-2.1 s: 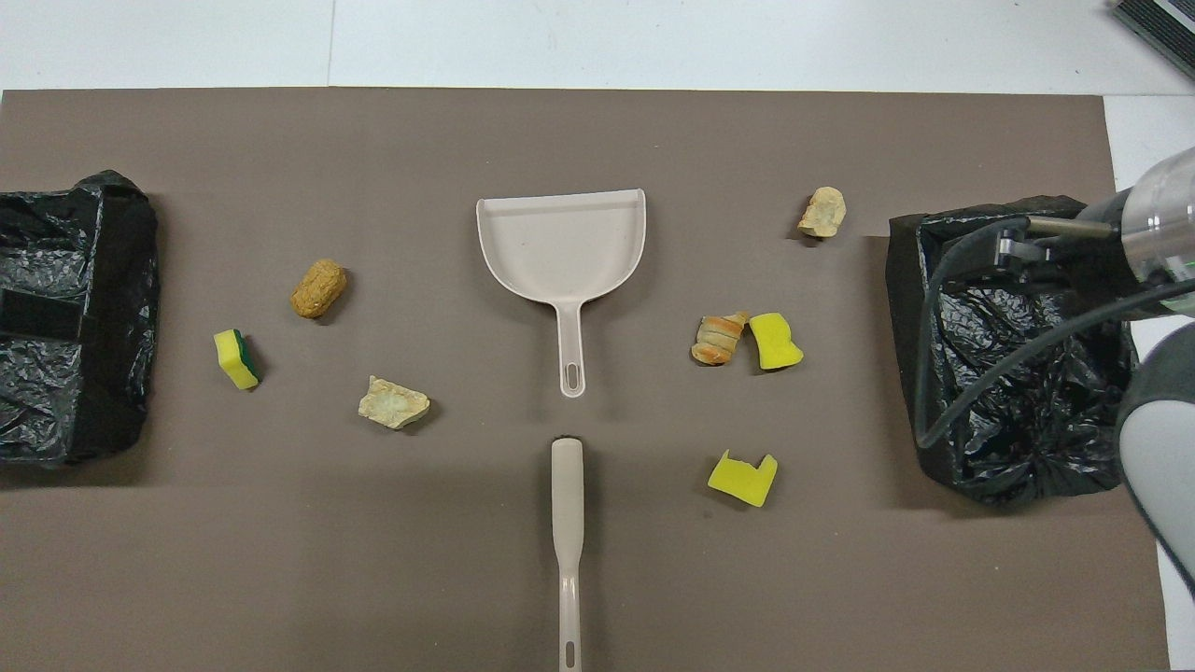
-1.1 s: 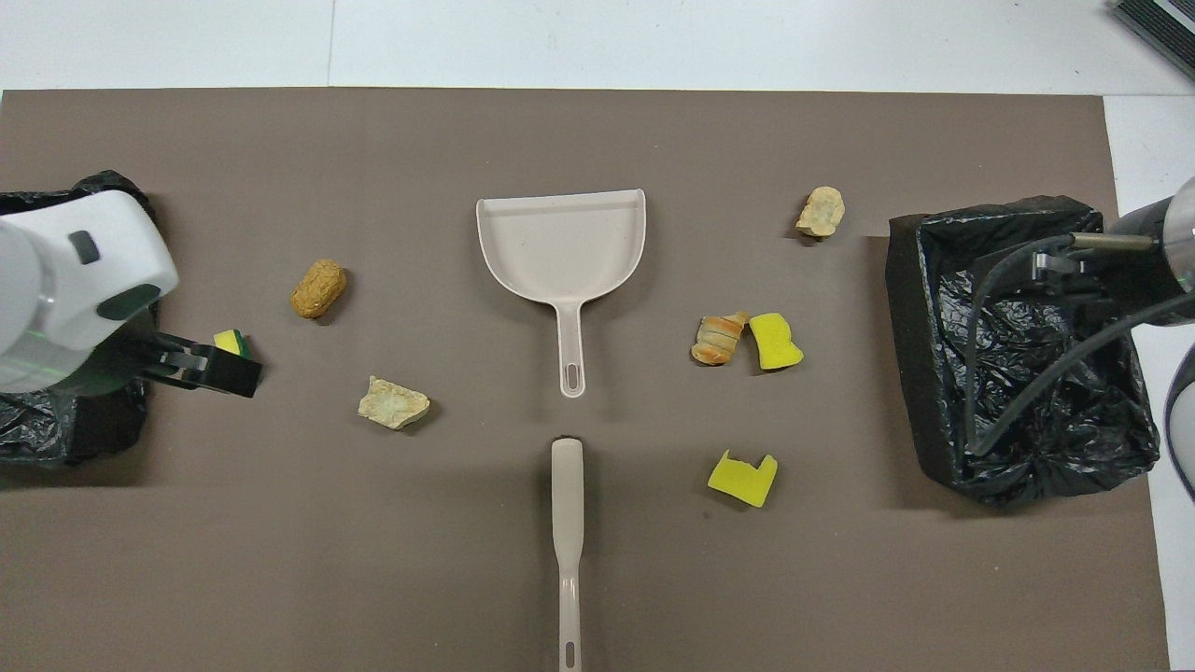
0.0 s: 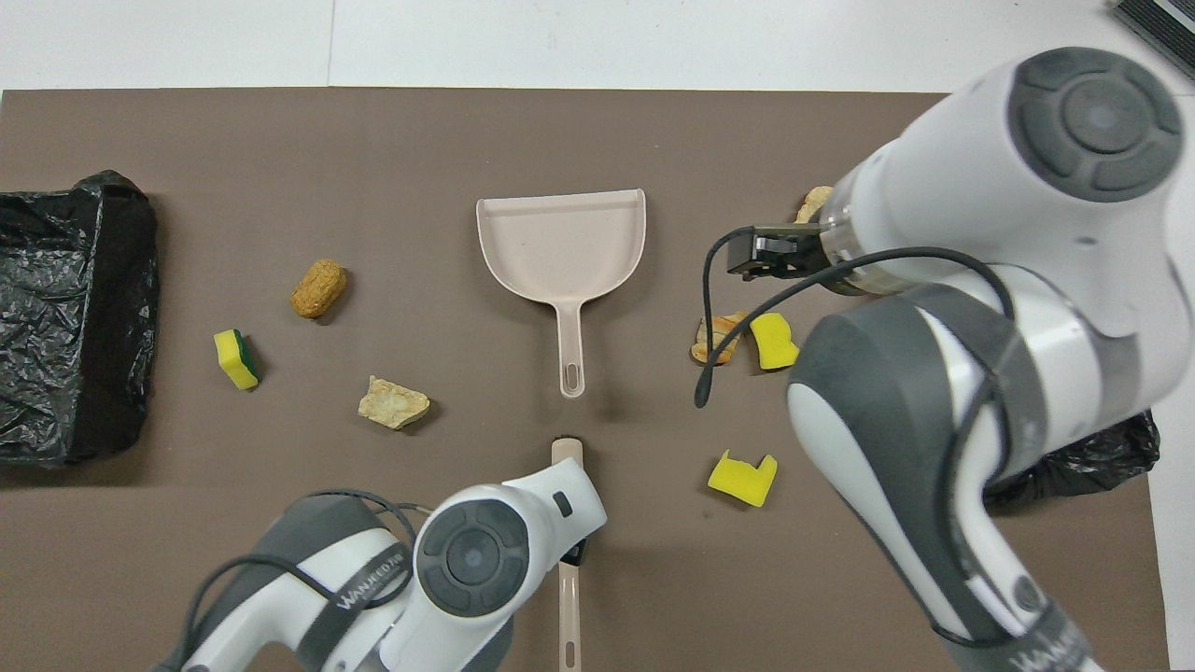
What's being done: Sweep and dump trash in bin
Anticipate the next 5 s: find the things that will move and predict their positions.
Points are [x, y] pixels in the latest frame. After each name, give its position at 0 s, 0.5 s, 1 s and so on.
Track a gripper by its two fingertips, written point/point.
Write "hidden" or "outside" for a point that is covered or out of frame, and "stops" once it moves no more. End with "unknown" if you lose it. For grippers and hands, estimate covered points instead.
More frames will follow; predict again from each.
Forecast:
beige dustpan: [564, 261] [564, 261] [564, 261] [562, 256] [559, 249] [578, 236] [614, 259] [633, 286] [622, 304] [609, 315] [611, 327]
beige hand brush: [568, 551] [568, 551] [568, 551] [573, 551] [581, 552] [543, 526] [424, 458] [274, 387] [193, 372] [212, 378] [288, 369]
brown oval nugget: [319, 287] [319, 287] [319, 287] [319, 287] [319, 287] [319, 287] [319, 287] [319, 287] [319, 287] [322, 288] [344, 288]
yellow-green sponge piece: [235, 358] [235, 358] [235, 358] [235, 358] [235, 358] [235, 358] [235, 358] [235, 358] [235, 360] [260, 358] [326, 350]
robot's left gripper: [561, 540]/[490, 519] [604, 610]/[536, 589] [600, 611]/[538, 591] [596, 609]/[544, 592] [589, 608]/[556, 597] [550, 587]/[531, 583] [431, 500]/[410, 500] [276, 429]/[254, 429] [157, 422]/[136, 422] [211, 423]/[191, 422] [288, 415]/[268, 414]
robot's right gripper: [827, 273]/[736, 266] [653, 290]/[575, 287] [595, 331]/[529, 332] [597, 329]/[531, 330] [579, 320]/[555, 320] [642, 283]/[619, 294] [697, 283]/[683, 304] [721, 271]/[720, 296] [702, 276]/[704, 300] [684, 287]/[686, 310] [686, 298]/[689, 320]

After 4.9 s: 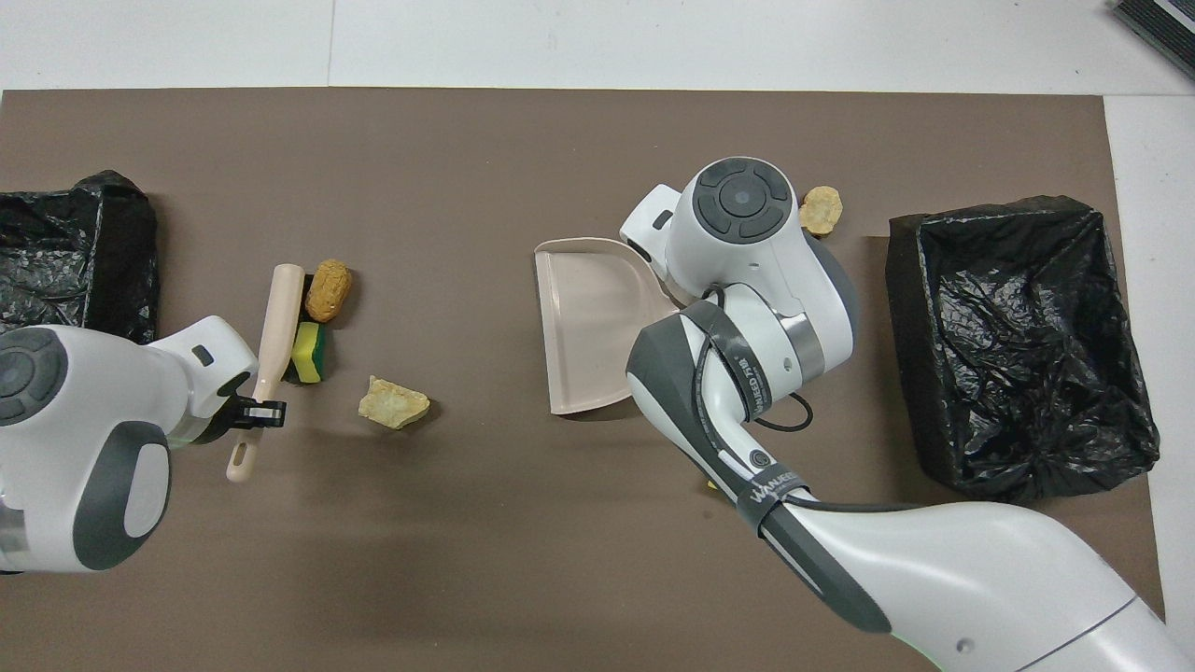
beige dustpan: [611, 321] [610, 345] [609, 356] [608, 357] [605, 356] [601, 355] stops
beige hand brush: [269, 370] [353, 366] [444, 369] [508, 394] [570, 422] [512, 430] [382, 440] [370, 457] [411, 438] [490, 424] [514, 424]
brown oval nugget: [329, 289] [400, 286] [491, 286] [535, 295] [571, 297] [568, 297] [565, 294] [564, 293] [564, 293] [583, 294] [593, 305]
yellow-green sponge piece: [308, 351] [390, 347] [480, 345] [544, 366] [613, 392] [556, 398] [424, 411] [402, 413] [437, 387] [535, 373] [595, 395]
pale angular bread chunk: [392, 401] [392, 401] hidden [392, 401] [392, 401] [392, 401] [395, 403] [412, 394] [442, 363] [521, 342] [587, 355]
robot's left gripper: [267, 415]/[247, 414] [358, 410]/[339, 409] [458, 418]/[441, 416] [564, 461]/[546, 461] [575, 473]/[557, 473] [450, 481]/[431, 480] [345, 494]/[324, 496] [379, 513]/[359, 519] [465, 460]/[446, 466] [554, 473]/[535, 474] [545, 475]/[525, 477]
robot's right gripper: [685, 295]/[688, 318] [687, 323]/[691, 345] [687, 329]/[690, 352] [688, 330]/[691, 352] [682, 328]/[685, 351] stops

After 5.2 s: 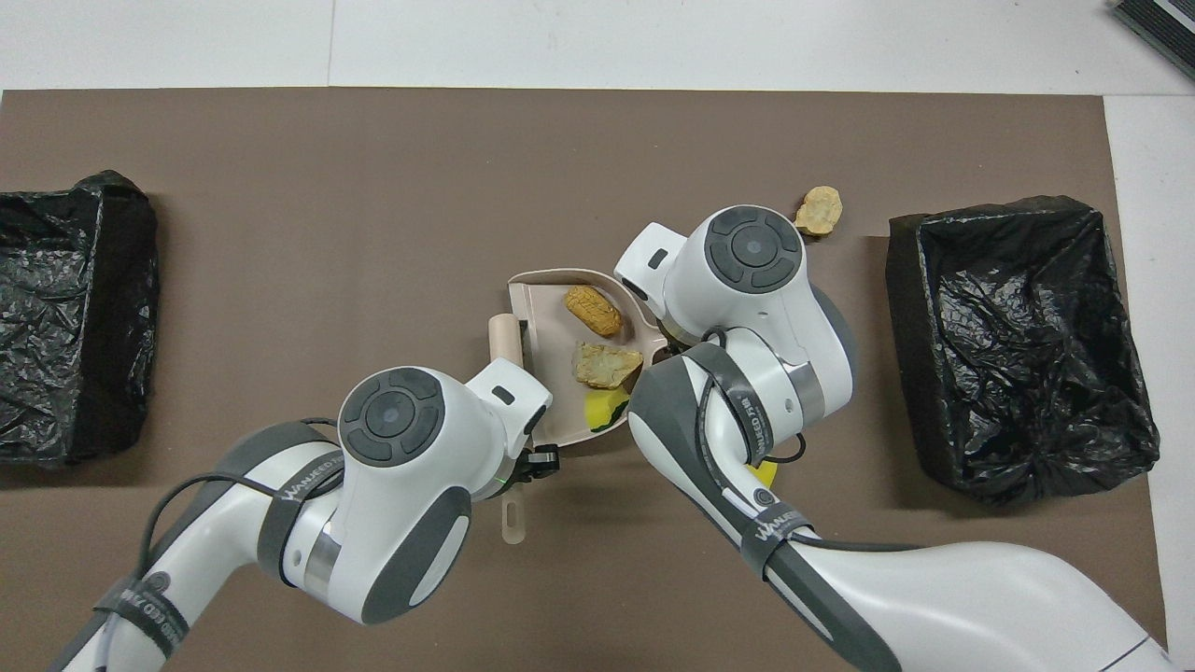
beige dustpan: [594, 349] [599, 340] [816, 282] [1008, 293] [1075, 313] [1108, 330] [1125, 336] [1140, 341] [1065, 304] [925, 240] [778, 213]
beige hand brush: [510, 426] [468, 426] [512, 551] [516, 575] stops
brown oval nugget: [594, 310] [608, 295] [822, 236] [1013, 250] [1080, 270] [1095, 287] [1019, 304] [954, 319] stops
yellow-green sponge piece: [605, 407] [614, 394] [811, 346] [994, 359] [1044, 379] [1050, 396] [1010, 409] [977, 420] hidden hidden hidden
pale angular bread chunk: [605, 364] [616, 351] [820, 299] [1006, 313] [1072, 334] [1089, 351] [1021, 364] [964, 375] hidden hidden hidden
robot's left gripper: [507, 467]/[486, 471] [483, 489]/[462, 492] [528, 610]/[507, 613] [528, 623]/[505, 626] [537, 561]/[463, 574] [430, 433]/[356, 431] [332, 354]/[252, 346] [235, 312]/[146, 308] [132, 318]/[30, 318] [128, 347]/[23, 345] [125, 352]/[21, 349]
robot's right gripper: [668, 321]/[672, 344] [722, 294]/[725, 317] [911, 264]/[913, 290] [1118, 274]/[1121, 300] outside outside outside outside outside [1021, 268]/[1000, 295] [778, 256]/[751, 267]

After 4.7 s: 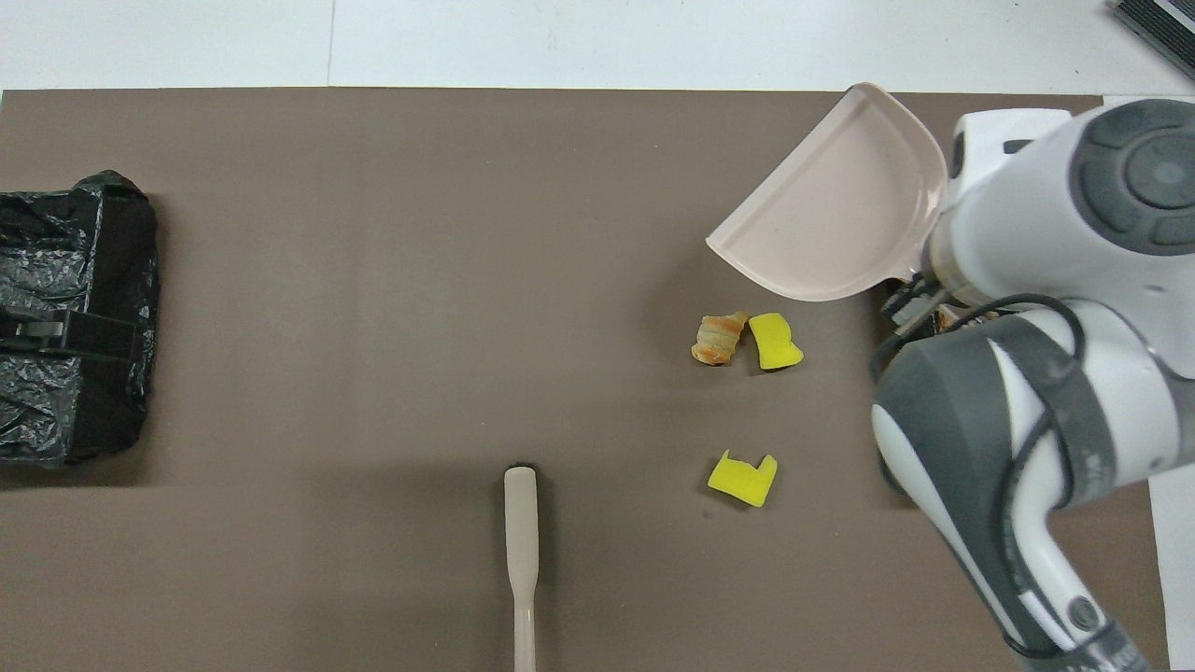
beige dustpan: [850, 211] [711, 215] [577, 240] [517, 293] [515, 301] [515, 301] [515, 301] [515, 301] [515, 301] [515, 301] [531, 299]
robot's left gripper: [129, 348]/[24, 346] [125, 352]/[21, 348] [131, 354]/[27, 349] [134, 357]/[32, 351] [150, 344]/[50, 338] [230, 308]/[141, 296] [374, 306]/[299, 291] [519, 364]/[448, 350] [538, 393]/[475, 381] [524, 390]/[491, 384] [520, 388]/[496, 383]
robot's right gripper: [910, 265]/[884, 285] [690, 264]/[663, 269] [548, 321]/[525, 321] [521, 355]/[498, 354] [525, 358]/[501, 358] [557, 331]/[487, 326] [714, 257]/[628, 238] [920, 249]/[818, 229] [974, 310]/[864, 297] [997, 321]/[888, 318] [1004, 325]/[894, 324]

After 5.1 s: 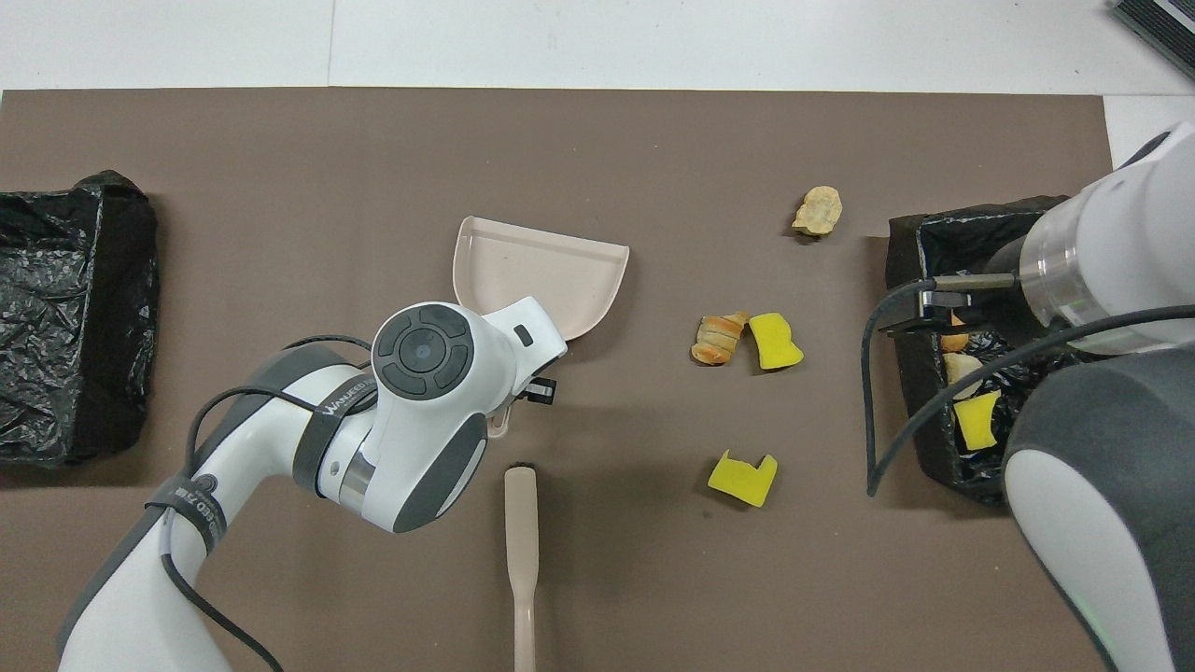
beige dustpan: [534, 299] [517, 288] [428, 248] [386, 278] [354, 323] [363, 339] [377, 341] [377, 337] [392, 335] [451, 334] [512, 345]
beige hand brush: [523, 579] [523, 579] [523, 579] [523, 579] [523, 579] [523, 579] [523, 569] [526, 538] [584, 490] [754, 389] [827, 298]
robot's left gripper: [519, 386]/[494, 381] [439, 333]/[416, 324] [350, 312]/[333, 295] [283, 318]/[274, 296] [231, 336]/[233, 311] [263, 336]/[266, 312] [262, 329]/[266, 304] [261, 327]/[266, 303] [276, 328]/[280, 304] [374, 343]/[374, 319] [431, 368]/[430, 343]
robot's right gripper: [1005, 325]/[895, 323] [1016, 321]/[906, 322] [886, 375]/[780, 381] [663, 548]/[566, 548] [566, 638]/[484, 641] [574, 658]/[508, 663] [556, 650]/[514, 653] [532, 608]/[512, 608] [651, 535]/[630, 531] [806, 414]/[785, 413] [884, 290]/[864, 294]

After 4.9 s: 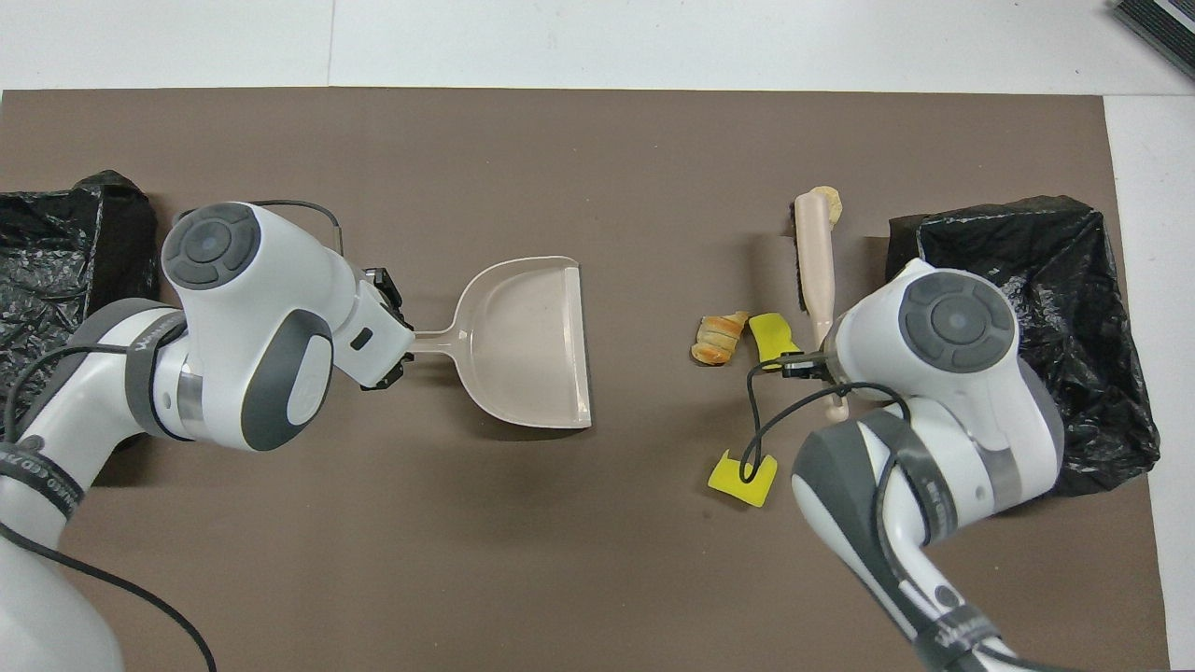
beige dustpan: [508, 343] [528, 348] [540, 350] [542, 349] [547, 348] [558, 349] [565, 352] [570, 357] [569, 360] [558, 360] [542, 359]
beige hand brush: [822, 306] [845, 269] [801, 272] [690, 322] [658, 343] [729, 360] [819, 373] [710, 415] [653, 440] [651, 427] [672, 396]
small tan bread piece: [820, 211] [824, 214] [777, 240] [669, 287] [626, 305] [636, 305] [640, 303] [636, 297] [636, 297] [632, 299] [621, 295]
striped croissant piece: [719, 338] [719, 338] [719, 338] hidden hidden hidden [694, 341] [614, 340] [582, 338] [571, 338] [557, 337]
yellow sponge piece: [775, 342] [775, 342] [775, 342] hidden hidden hidden [758, 345] [654, 362] [595, 374] [573, 380] [557, 380]
robot's left gripper: [425, 362]/[424, 338] [436, 373]/[434, 349] [437, 372]/[434, 348] [438, 373]/[434, 349] [455, 378]/[450, 355] [458, 378]/[453, 354] [469, 386]/[465, 362] [471, 391]/[466, 367] [465, 391]/[460, 368] [452, 393]/[447, 370] [432, 395]/[427, 372]
robot's right gripper: [873, 312]/[852, 315] [887, 285]/[868, 290] [824, 322]/[805, 327] [697, 380]/[678, 383] [686, 423]/[664, 424] [814, 397]/[793, 395] [840, 447]/[821, 446] [729, 472]/[710, 476] [662, 518]/[642, 521] [678, 483]/[657, 485] [726, 433]/[706, 437]

